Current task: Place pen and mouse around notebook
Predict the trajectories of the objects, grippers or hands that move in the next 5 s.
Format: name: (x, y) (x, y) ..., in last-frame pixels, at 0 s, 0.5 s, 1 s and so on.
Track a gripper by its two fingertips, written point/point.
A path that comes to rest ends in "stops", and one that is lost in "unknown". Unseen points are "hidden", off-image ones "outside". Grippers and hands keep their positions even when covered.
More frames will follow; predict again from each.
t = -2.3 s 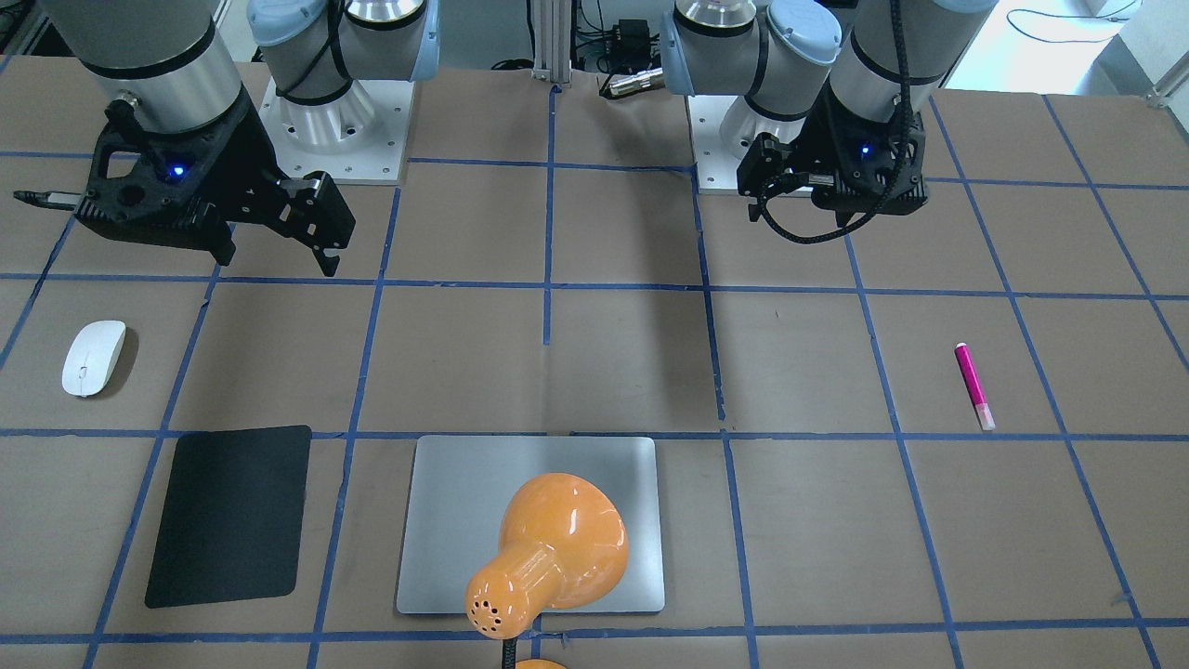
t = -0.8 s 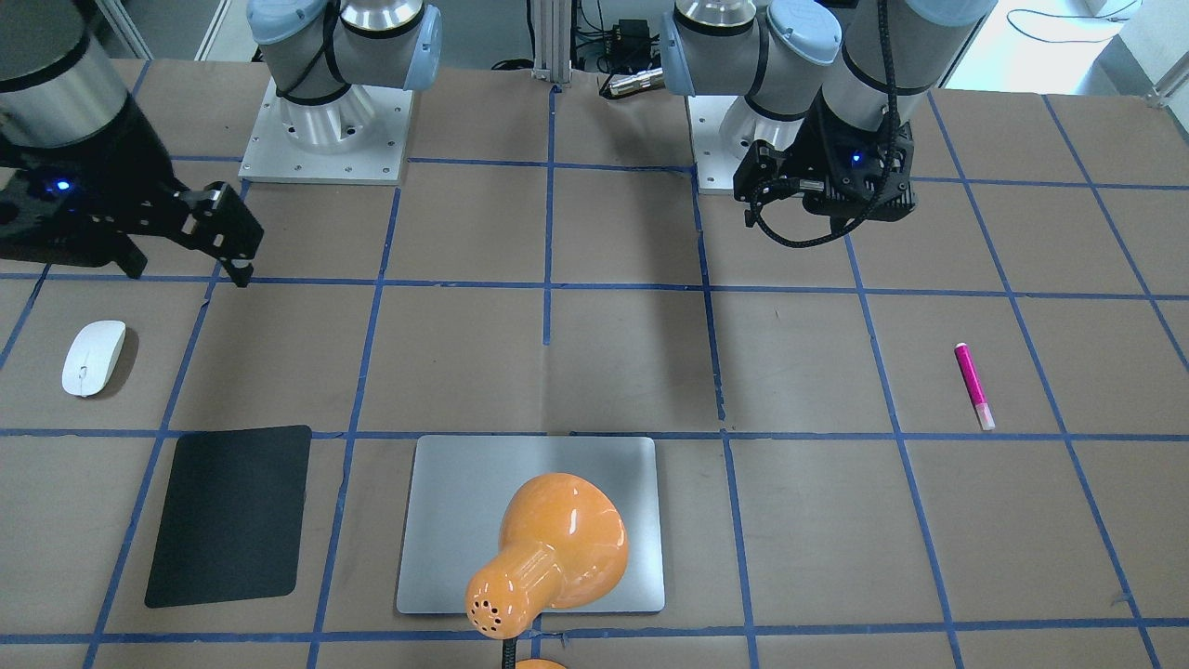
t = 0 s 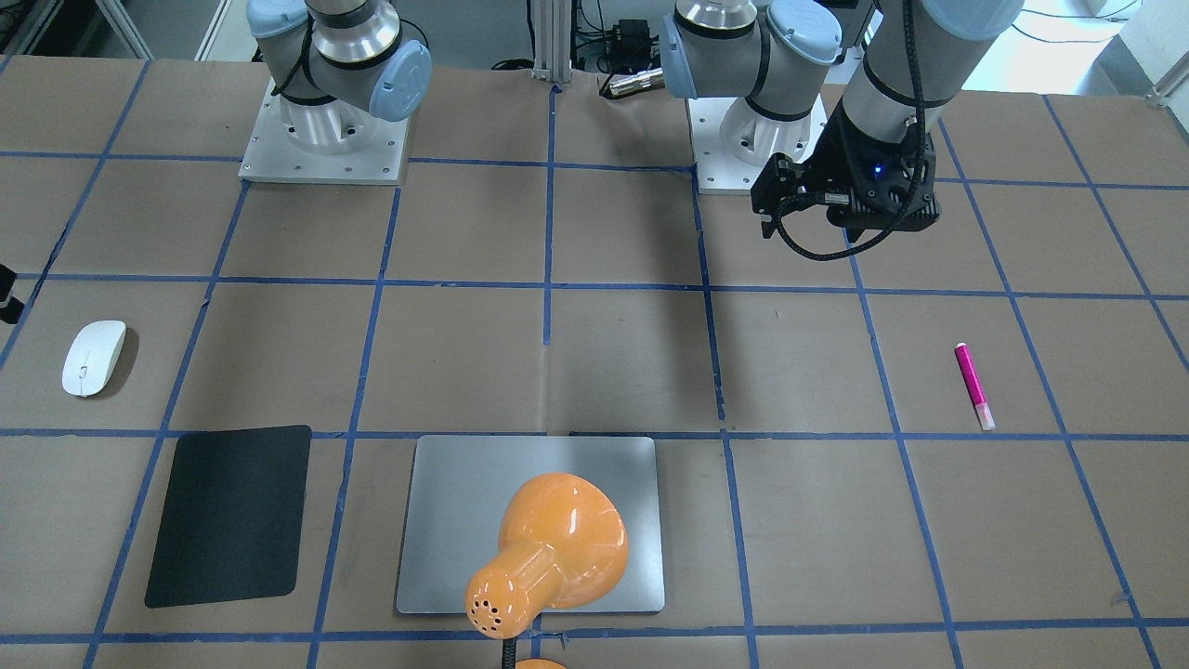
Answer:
white computer mouse: (95, 357) (95, 357) (95, 357) (95, 357) (95, 357) (92, 358) (88, 360) (102, 406) (124, 454) (201, 507) (217, 509)
pink pen: (973, 387) (973, 387) (973, 387) (973, 387) (973, 387) (973, 387) (973, 387) (976, 386) (981, 384) (994, 376) (936, 387)
robot's left gripper: (846, 238)/(770, 234) (934, 253)/(867, 260) (1019, 282)/(958, 288) (1037, 338)/(976, 342) (1012, 370)/(951, 372) (1002, 375)/(946, 378) (994, 382)/(951, 384) (976, 386)/(966, 386) (983, 383)/(973, 384) (996, 375)/(986, 377) (956, 391)/(946, 394)
robot's right gripper: (16, 317)/outside (46, 340)/outside (96, 361)/(27, 358) (123, 362)/(57, 360) (123, 356)/(60, 353) (125, 355)/(71, 352) (115, 356)/(72, 354) (97, 383)/(47, 383) (161, 442)/(108, 446) (235, 496)/(183, 498) (256, 500)/(207, 503)

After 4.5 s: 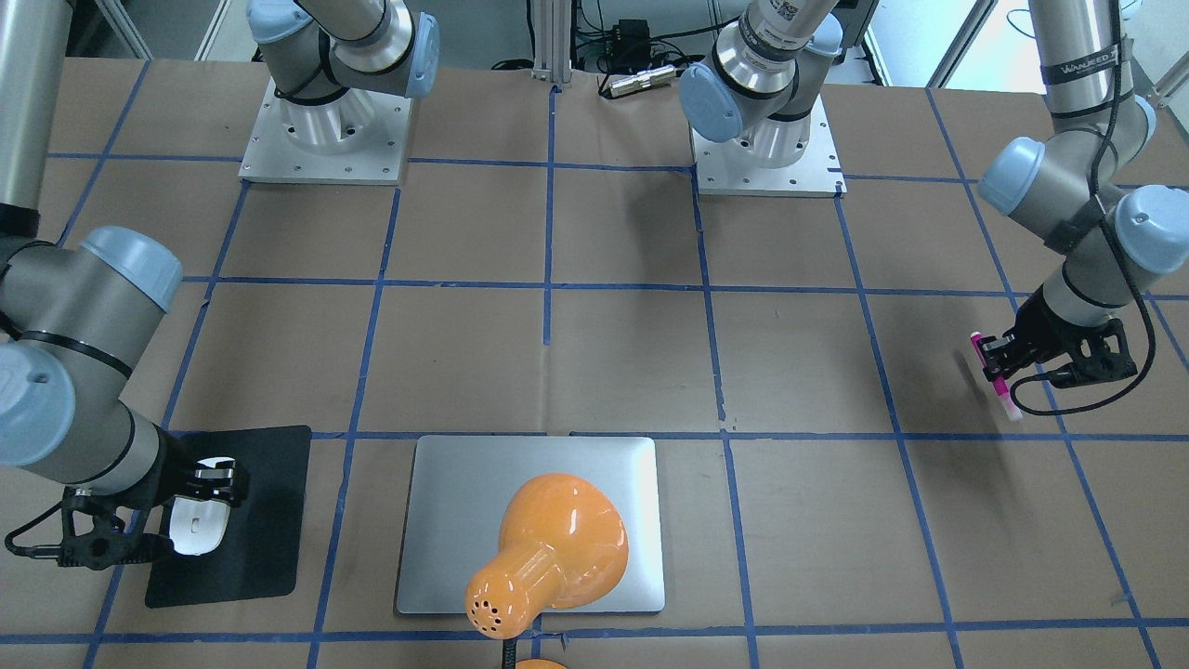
white computer mouse: (201, 507) (216, 509) (230, 511) stops
pink pen: (996, 375) (937, 387) (875, 397) (782, 386) (688, 375) (618, 368) (587, 369) (557, 370) (546, 371) stops
robot's left gripper: (996, 375)/(986, 376) (958, 391)/(948, 394) (881, 395)/(872, 400) (780, 388)/(773, 395) (675, 369)/(670, 377) (607, 366)/(604, 374) (557, 365)/(555, 374) (549, 364)/(546, 373) (549, 365)/(546, 375) (562, 344)/(541, 390) (648, 362)/(605, 406)
robot's right gripper: (234, 495)/(182, 498) (256, 500)/(207, 503) (261, 501)/(211, 504) (260, 493)/(185, 496) (232, 418)/(147, 419) (267, 308)/(171, 305) (333, 253)/(237, 246) (338, 257)/(243, 250) (332, 267)/(237, 260) (331, 274)/(231, 267) (330, 274)/(230, 267)

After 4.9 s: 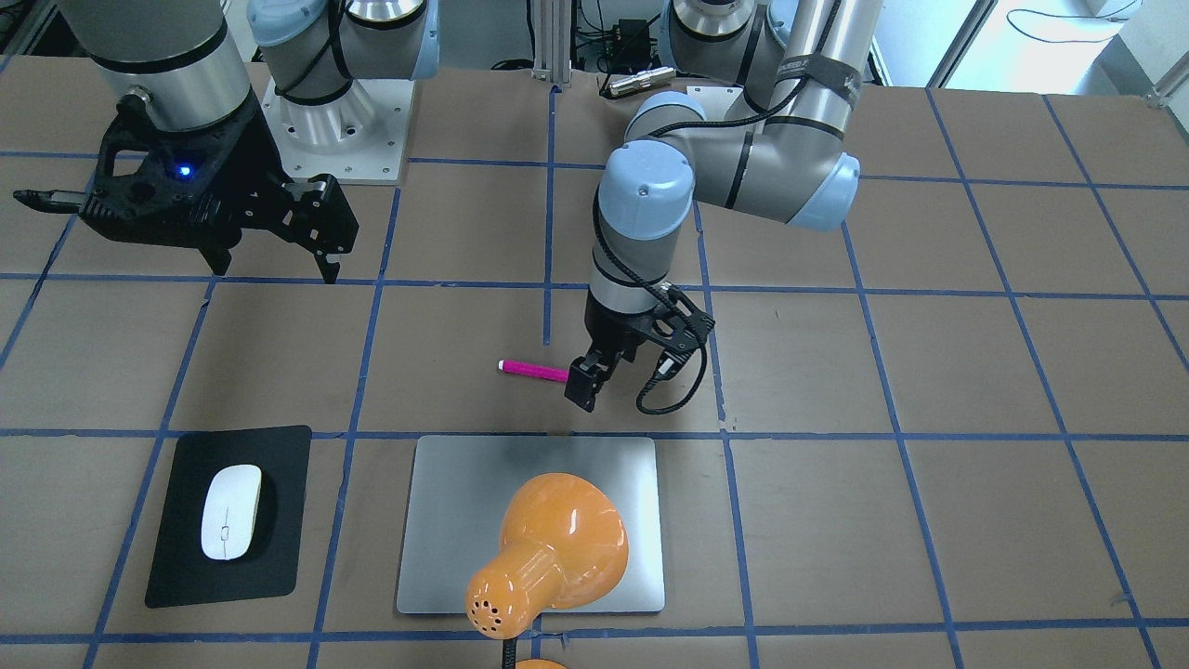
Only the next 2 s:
robot's left gripper: (624, 360)/(586, 405) (750, 354)/(694, 389) (859, 312)/(789, 341) (903, 292)/(829, 312) (863, 279)/(787, 290)

